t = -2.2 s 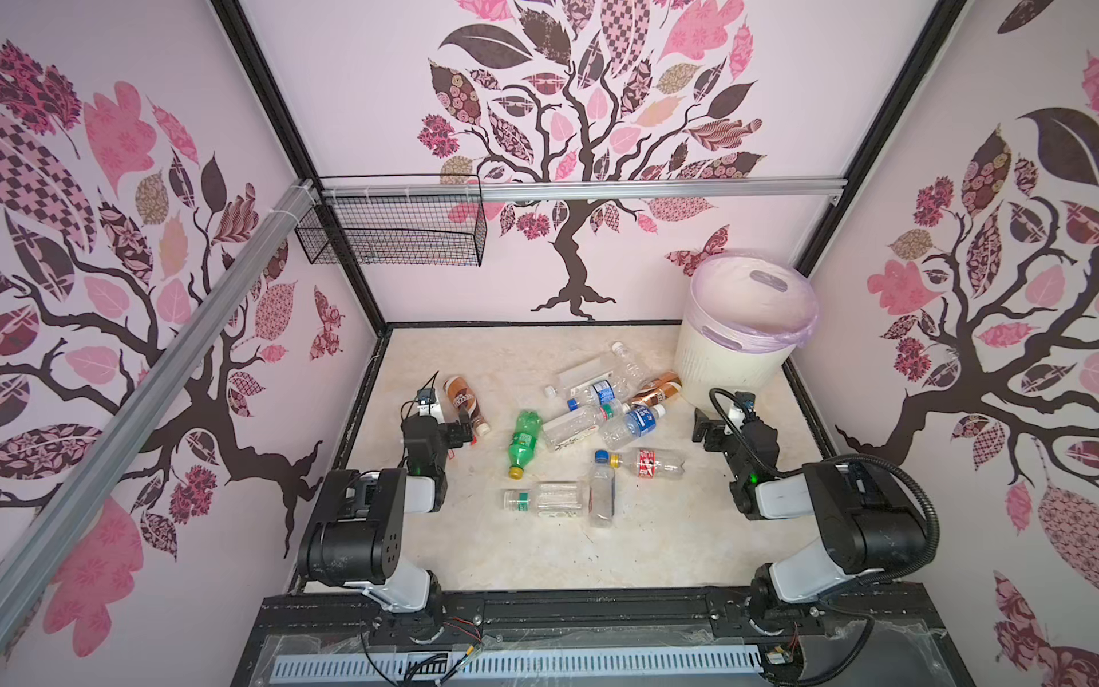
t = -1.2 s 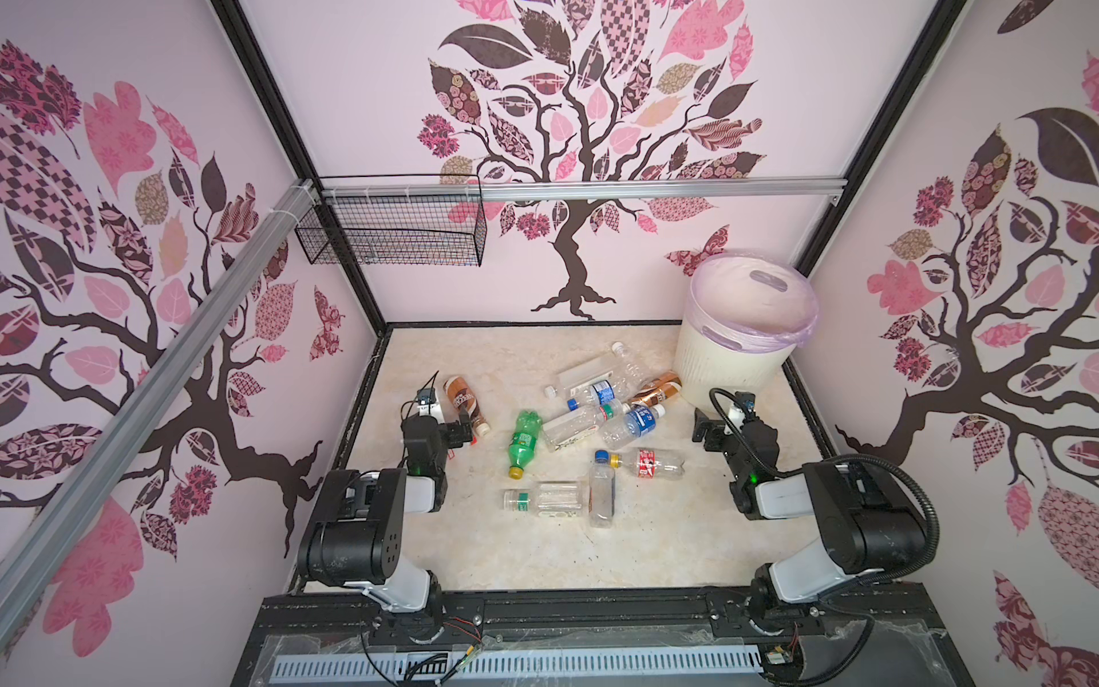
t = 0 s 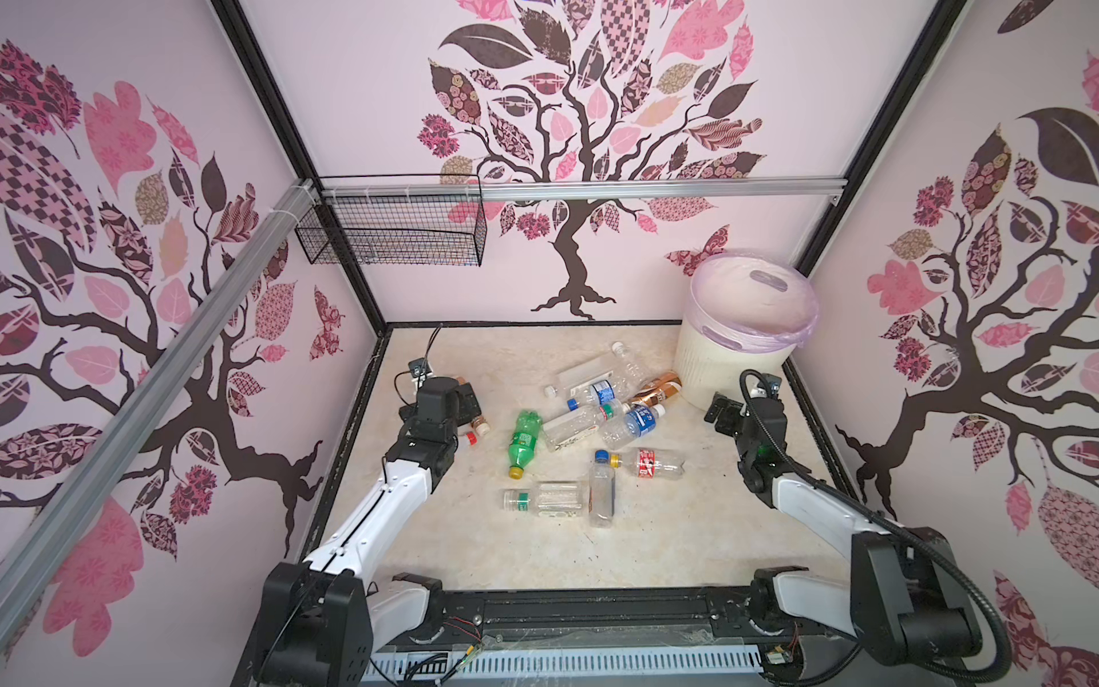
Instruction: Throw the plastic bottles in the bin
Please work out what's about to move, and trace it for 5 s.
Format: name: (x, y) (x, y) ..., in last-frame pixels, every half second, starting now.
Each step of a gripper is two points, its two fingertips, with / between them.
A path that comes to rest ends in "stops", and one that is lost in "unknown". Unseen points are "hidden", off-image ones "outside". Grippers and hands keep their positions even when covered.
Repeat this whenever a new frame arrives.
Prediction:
white bin with purple liner: (744, 330) (744, 330) (744, 330) (744, 330) (744, 330) (744, 330) (723, 326) (706, 323) stops
green bottle with yellow cap: (524, 441) (524, 441) (524, 441) (524, 441) (524, 441) (524, 441) (510, 441) (499, 441) stops
robot's left gripper: (421, 404)/(464, 388) (479, 411)/(522, 400) (506, 412)/(548, 403) (507, 412)/(549, 402) (509, 413)/(551, 403) (506, 413)/(548, 404) (498, 415)/(541, 405) (486, 434)/(530, 424) (453, 445)/(496, 427) (464, 455)/(504, 440) (477, 446)/(511, 434)
robot's right gripper: (716, 395)/(758, 409) (737, 407)/(776, 432) (730, 362)/(771, 383) (771, 318)/(809, 349) (763, 329)/(802, 356) (755, 325)/(787, 346) (740, 320)/(768, 337) (726, 319)/(765, 338) (671, 320)/(717, 324) (598, 401)/(637, 390) (586, 399)/(623, 390)

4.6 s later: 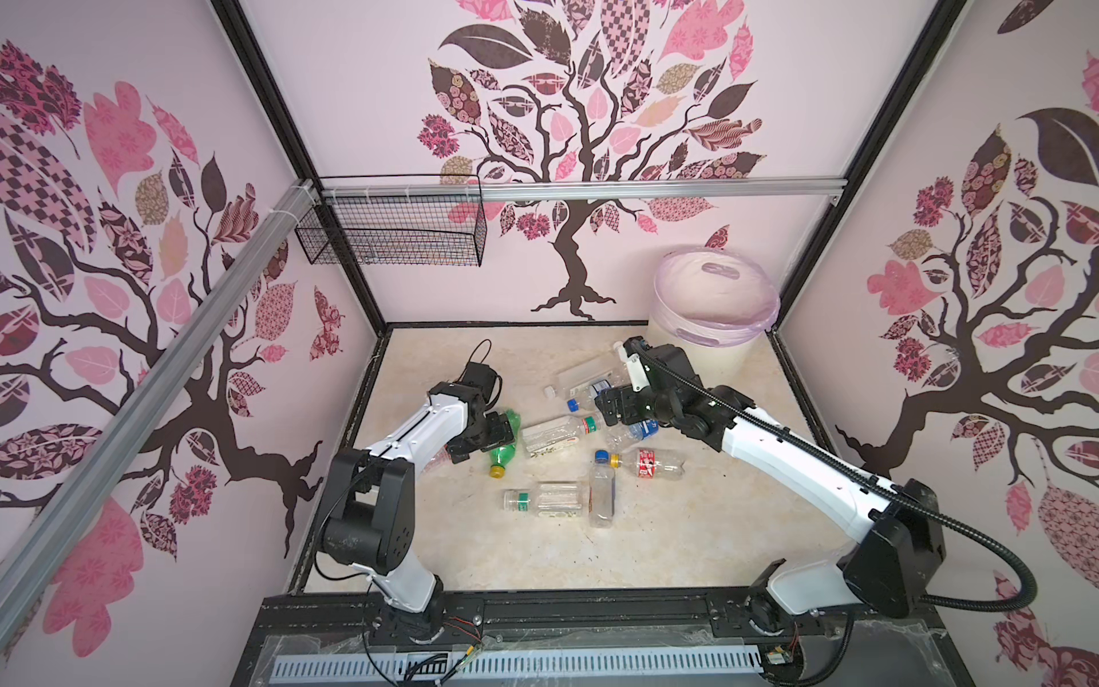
green bottle with yellow cap: (505, 441) (500, 439) (500, 436) (502, 433) (507, 412) (519, 382) (550, 373) (553, 374) (553, 374) (567, 358) (639, 271)
robot's left gripper: (468, 455)/(505, 441) (479, 446)/(512, 434) (486, 444)/(513, 434) (488, 447)/(516, 437) (491, 444)/(514, 436) (515, 396)/(538, 391) (542, 388)/(563, 390) (547, 388)/(567, 390) (547, 390)/(567, 391) (543, 389)/(570, 392) (544, 361)/(580, 366)
robot's right gripper: (595, 401)/(634, 391) (584, 398)/(622, 389) (584, 398)/(621, 391) (581, 396)/(618, 392) (578, 396)/(614, 394) (582, 369)/(617, 376) (568, 346)/(598, 350) (547, 356)/(576, 358) (539, 354)/(560, 355) (545, 349)/(567, 348) (623, 251)/(651, 250)

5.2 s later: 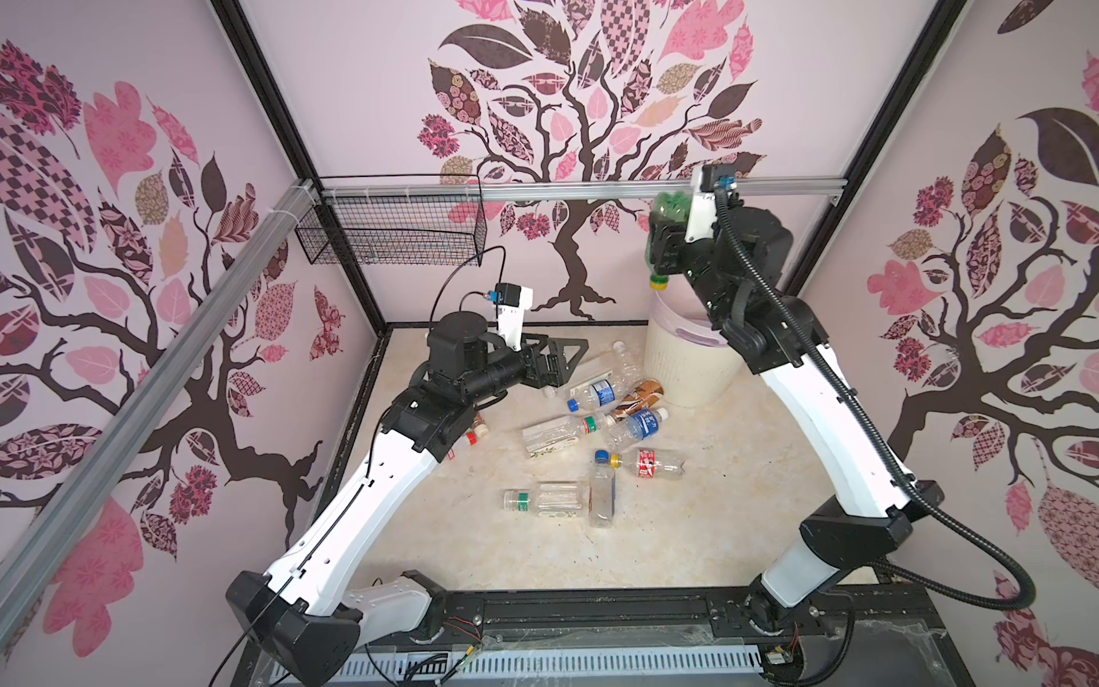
green bottle with yellow cap: (668, 237) (698, 283) (714, 315) (702, 319) stops
robot's left gripper: (549, 339)/(587, 345) (552, 324)/(591, 331) (545, 332)/(585, 339) (529, 344)/(572, 346) (423, 409)/(469, 387) (400, 487)/(429, 445) (413, 498)/(430, 456) (419, 502)/(434, 463) (421, 495)/(435, 455) (416, 473)/(428, 432) (422, 478)/(430, 447)
robot's right gripper: (652, 215)/(686, 213) (752, 162)/(800, 167) (711, 194)/(770, 201) (691, 208)/(748, 214) (576, 374)/(619, 361) (575, 412)/(613, 397) stops

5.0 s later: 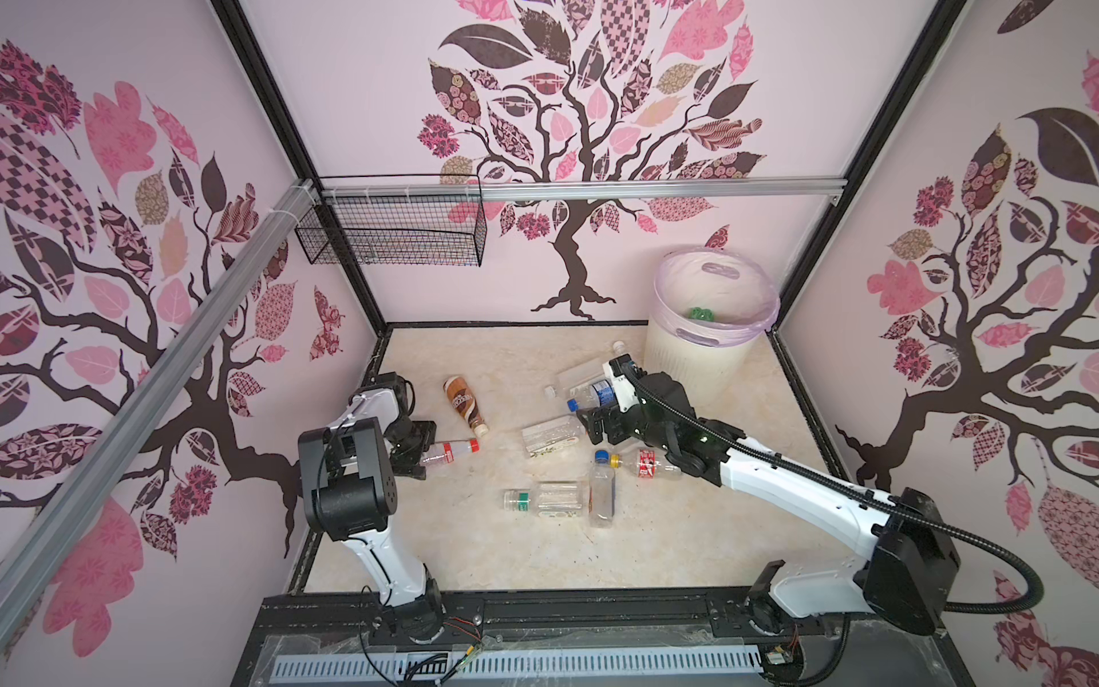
clear bottle with red cap: (436, 453) (445, 464) (479, 412) (507, 378) (522, 356) (523, 352) (525, 350) (555, 318) (657, 244) (799, 165) hidden
robot's left gripper: (422, 478)/(430, 447) (435, 475)/(439, 457) (471, 420)/(475, 400) (500, 365)/(500, 343) (518, 358)/(517, 334) (521, 360)/(520, 336) (522, 362)/(520, 334) (529, 364)/(527, 321) (567, 299)/(581, 268) (576, 303)/(598, 279) (574, 311)/(597, 287)
robot's right gripper: (578, 412)/(615, 396) (574, 413)/(610, 400) (555, 400)/(587, 396) (550, 370)/(581, 372) (537, 365)/(563, 368) (541, 351)/(557, 352) (543, 348)/(552, 349) (566, 312)/(579, 312) (656, 235)/(674, 235) (805, 173)/(830, 177) (719, 250)/(761, 251)

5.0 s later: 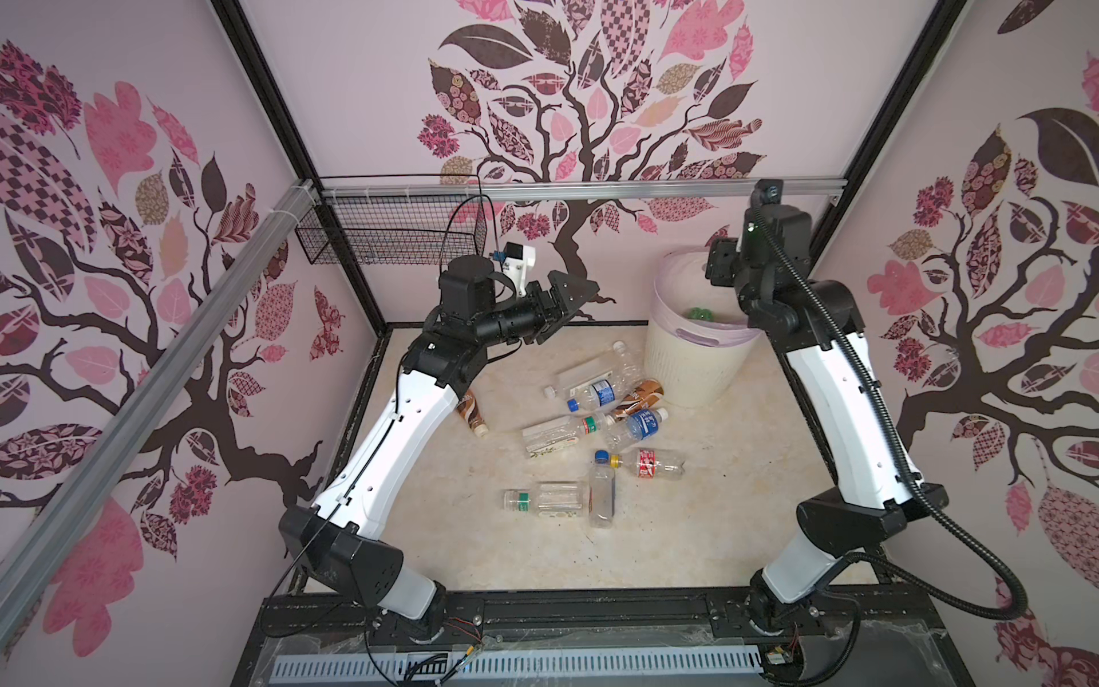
brown coffee bottle: (465, 404) (465, 404) (465, 404) (465, 404) (465, 404) (465, 404) (465, 404) (486, 386) (516, 368) (545, 349) (558, 347)
robot's left gripper: (574, 311)/(597, 287) (564, 328)/(592, 304) (461, 367)/(492, 335) (434, 398)/(468, 373) (438, 396)/(470, 377) (444, 400)/(468, 387) (449, 401)/(468, 390) (471, 379)/(489, 368) (521, 345)/(541, 335) (532, 334)/(551, 323) (540, 332)/(559, 322)
robot's right gripper: (721, 244)/(766, 246) (718, 232)/(781, 237) (613, 308)/(662, 298) (561, 373)/(600, 358) (572, 398)/(610, 383) (568, 397)/(605, 382) (559, 405)/(594, 392) (556, 403)/(590, 396) (556, 395)/(590, 389) (548, 387)/(574, 382) (553, 384)/(564, 382)

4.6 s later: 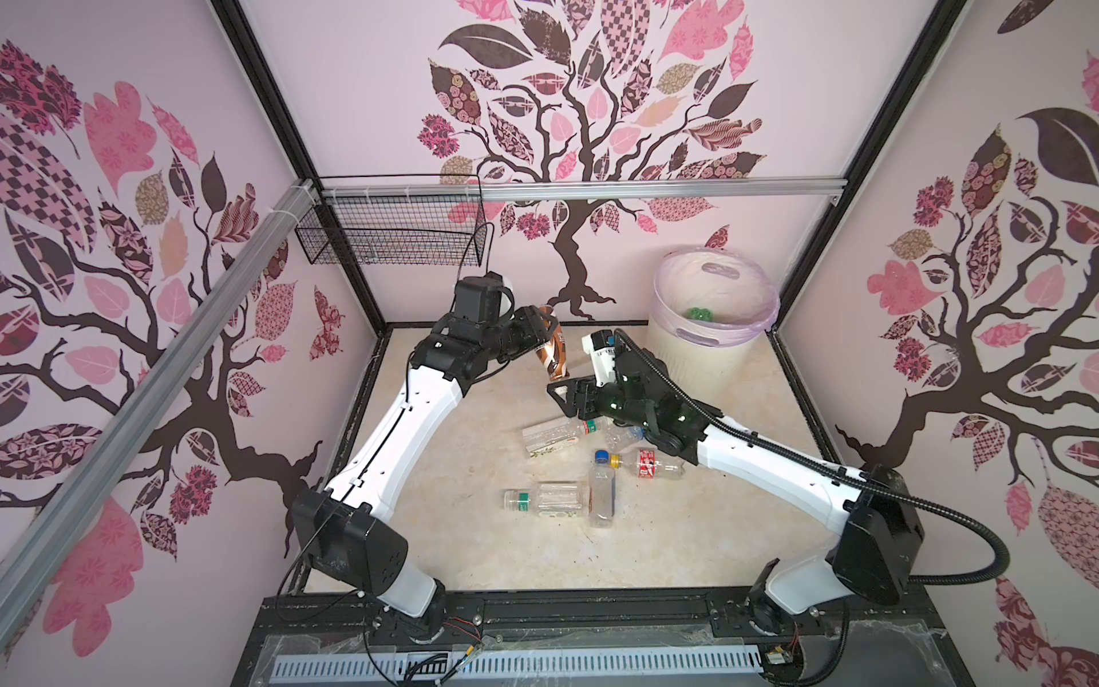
brown coffee bottle: (551, 345) (560, 347) (568, 349) (647, 249) (788, 124) (706, 302) hidden hidden hidden hidden hidden
robot's left gripper: (537, 333)/(555, 322) (541, 332)/(559, 321) (528, 337)/(564, 316) (538, 315)/(576, 300) (579, 314)/(623, 316) (577, 312)/(621, 316) (576, 313)/(621, 316) (557, 343)/(602, 343) (515, 419)/(558, 421) (510, 438)/(551, 445) (514, 435)/(553, 444)
robot's right gripper: (549, 387)/(571, 383) (553, 385)/(564, 382) (564, 386)/(576, 384) (635, 294)/(652, 293) (743, 191)/(768, 190) (703, 259)/(755, 260) (717, 235)/(776, 240) (676, 274)/(732, 270) (625, 385)/(669, 372) (613, 413)/(652, 403) (611, 427)/(649, 418)

